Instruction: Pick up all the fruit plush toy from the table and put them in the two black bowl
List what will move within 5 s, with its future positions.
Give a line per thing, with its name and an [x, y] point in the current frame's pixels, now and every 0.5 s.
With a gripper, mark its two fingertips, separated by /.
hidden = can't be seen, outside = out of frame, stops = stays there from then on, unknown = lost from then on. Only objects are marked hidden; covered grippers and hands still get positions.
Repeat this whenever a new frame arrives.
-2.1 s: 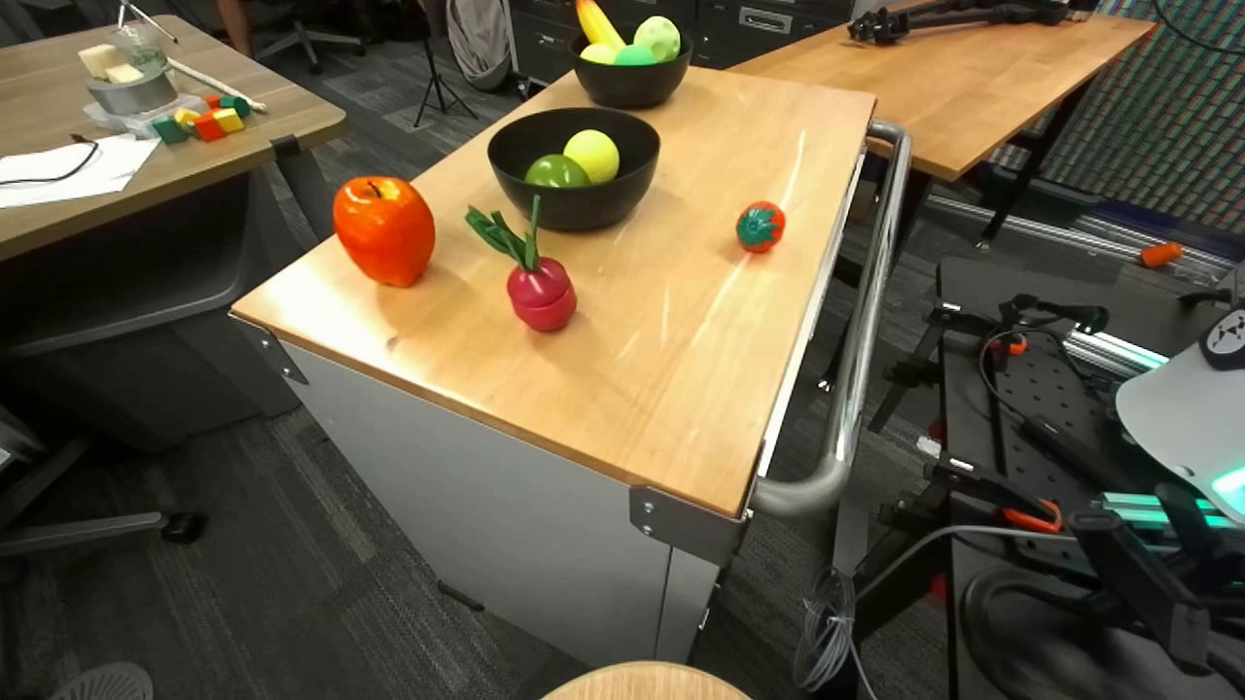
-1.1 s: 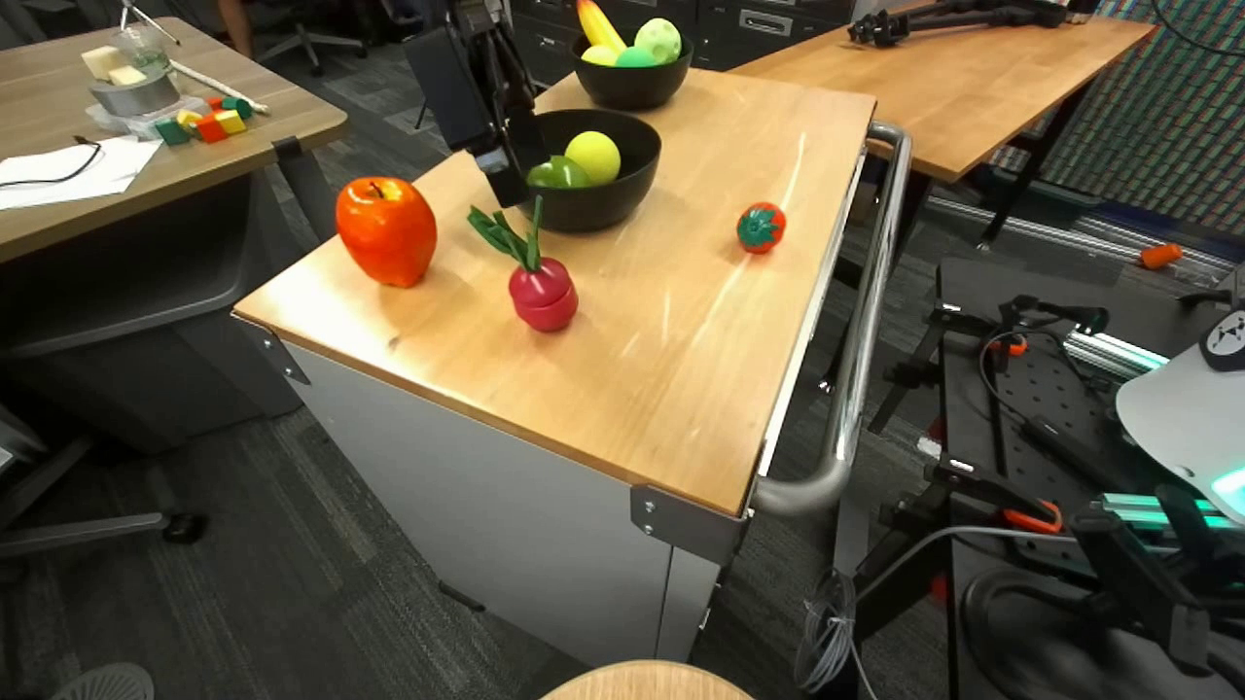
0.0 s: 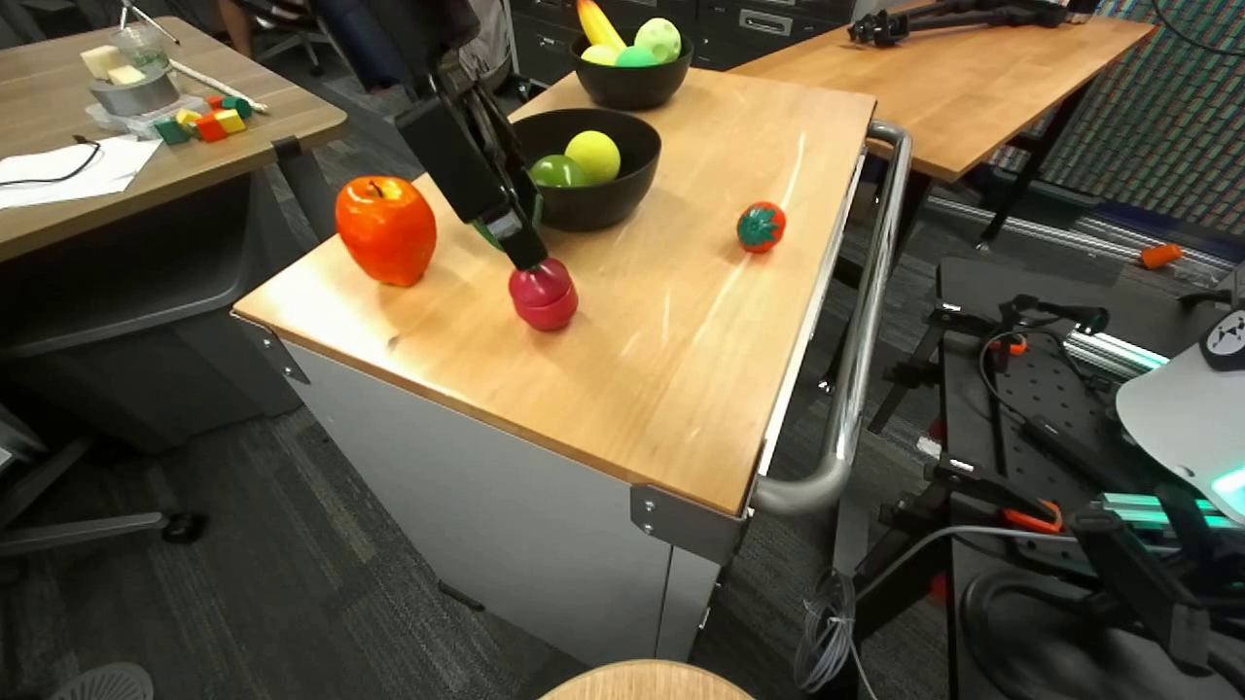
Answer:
red toy radish with green leaves: [535, 282] [532, 293] [494, 227] [513, 192] [533, 157] [551, 125] [554, 131] [557, 136] stops
yellow toy lemon: [591, 157] [591, 157] [591, 157] [595, 159] [598, 161] [601, 163] [606, 166] stops
gripper: [541, 220]/[538, 261] [547, 264]/[548, 280] [509, 189]/[509, 191] outside [577, 41]/[577, 43] [587, 67]/[581, 82] [594, 18]/[584, 54] [592, 16]/[578, 62] [626, 43]/[575, 122] [662, 84]/[598, 165] [543, 21]/[483, 94]

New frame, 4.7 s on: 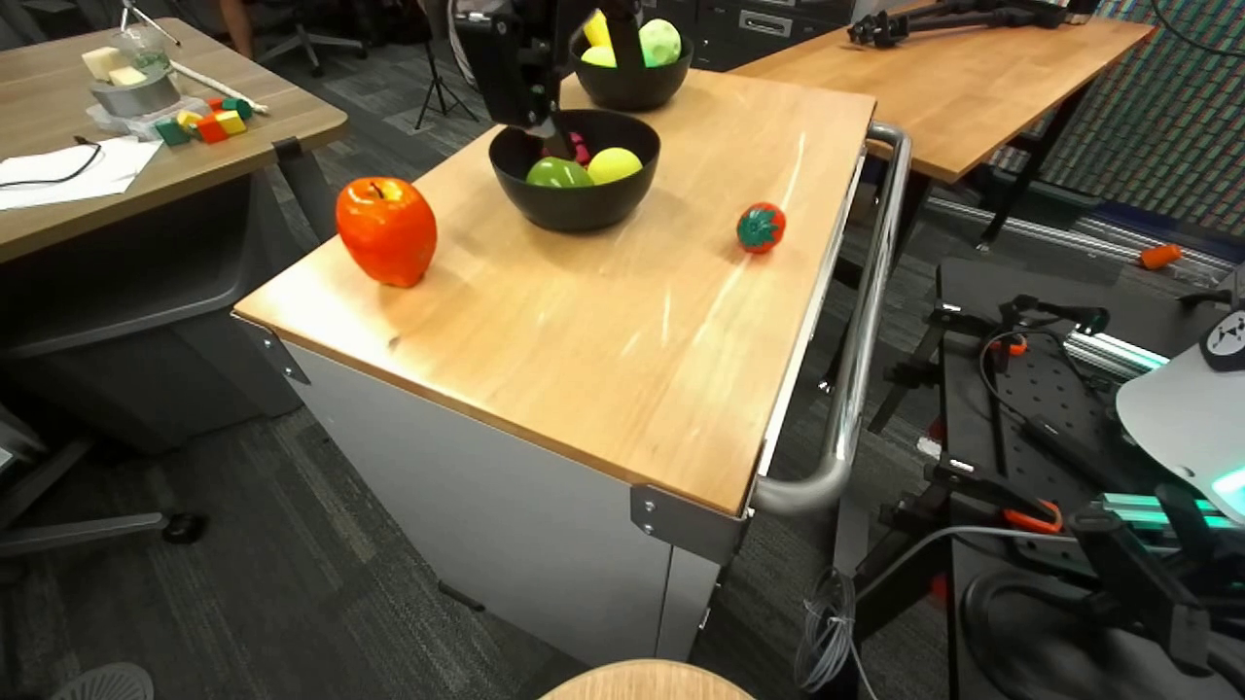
large red-orange toy apple: [385, 231] [385, 231] [385, 231] [385, 231] [385, 231] [385, 231] [383, 239] [418, 174] [504, 150] [593, 130] [601, 102]
gripper: [629, 70]/[568, 151] [490, 3]/[438, 75] [485, 34]/[440, 112] [375, 78]/[322, 146] [384, 115]/[346, 180] [393, 174]/[361, 235] [405, 210]/[378, 266] [437, 155]/[409, 209] [588, 19]/[537, 83] [645, 87]/[581, 148] [655, 67]/[588, 120]

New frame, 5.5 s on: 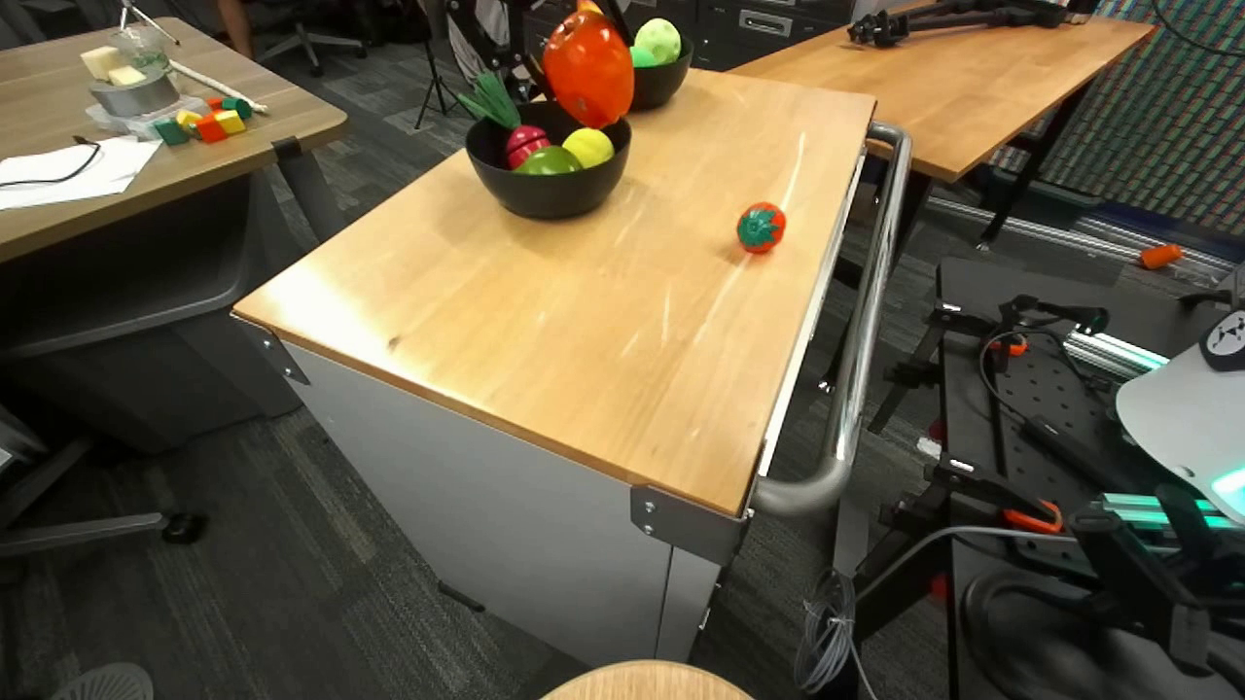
large red-orange toy apple: [588, 70] [558, 87] [529, 103] stops
green toy lime: [551, 169] [537, 170] [523, 171] stops
gripper: [627, 45]/[557, 93] [603, 68]/[541, 116] [565, 70]/[493, 116] [564, 73]/[489, 121] [538, 65]/[460, 108] outside outside outside outside outside outside

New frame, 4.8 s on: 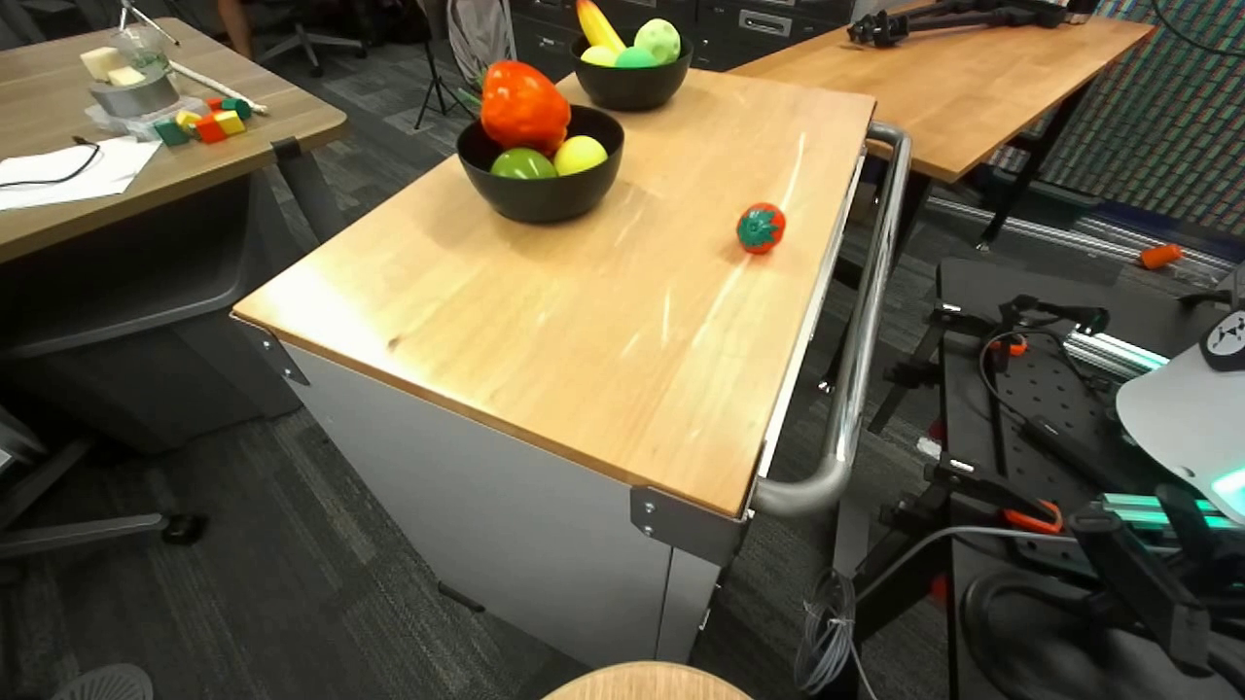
gripper: outside outside outside outside outside/[1033, 46] [939, 21]/[927, 117] [928, 191]/[906, 261] [891, 169]/[862, 216] [830, 170]/[794, 214] [808, 192]/[765, 236] [771, 214]/[730, 250]

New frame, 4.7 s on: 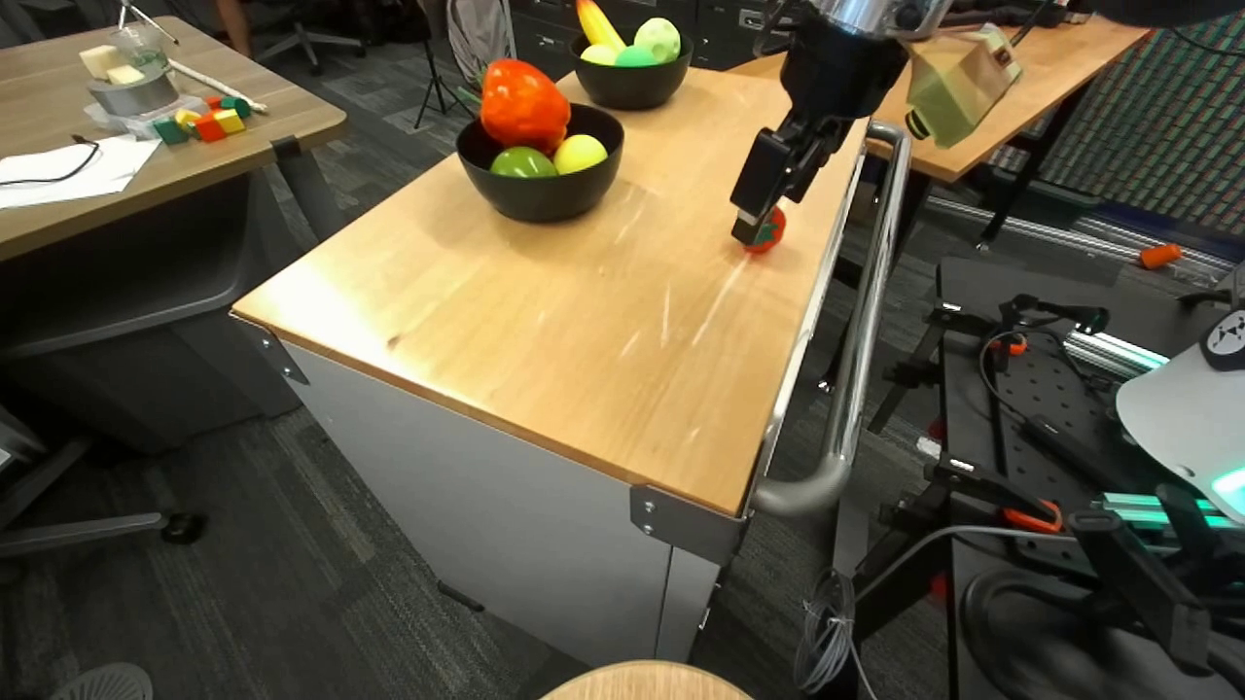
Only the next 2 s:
large red-orange toy apple: [525, 109] [525, 109] [525, 109] [520, 109] [496, 109]
small toy strawberry: [761, 227] [759, 227] [739, 224] [612, 122] [533, 130]
gripper: [787, 201]/[743, 242] [770, 227]/[731, 260] [743, 230]/[715, 252] [617, 113]/[582, 134] [547, 147]/[507, 166]

